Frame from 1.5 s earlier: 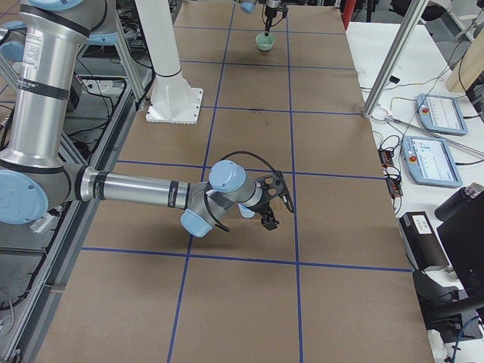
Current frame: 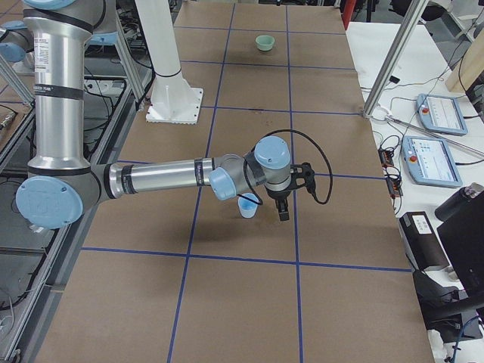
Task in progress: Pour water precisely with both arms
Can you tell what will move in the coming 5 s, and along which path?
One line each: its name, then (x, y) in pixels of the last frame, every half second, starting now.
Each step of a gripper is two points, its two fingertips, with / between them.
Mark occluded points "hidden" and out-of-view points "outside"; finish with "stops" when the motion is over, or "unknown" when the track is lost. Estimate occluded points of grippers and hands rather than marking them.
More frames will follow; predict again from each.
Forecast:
robot's left gripper: (277, 2)/(276, 7) outside/(276, 5) outside/(271, 3) outside/(265, 2) outside outside stops
robot's right gripper: (279, 192)/(284, 216) (270, 203)/(275, 227) (264, 209)/(267, 234) (257, 217)/(258, 242) (253, 222)/(253, 248) (253, 225)/(253, 251) (252, 226)/(252, 252) (253, 228)/(253, 254) (253, 230)/(254, 256) (251, 235)/(253, 261) (251, 235)/(252, 262)

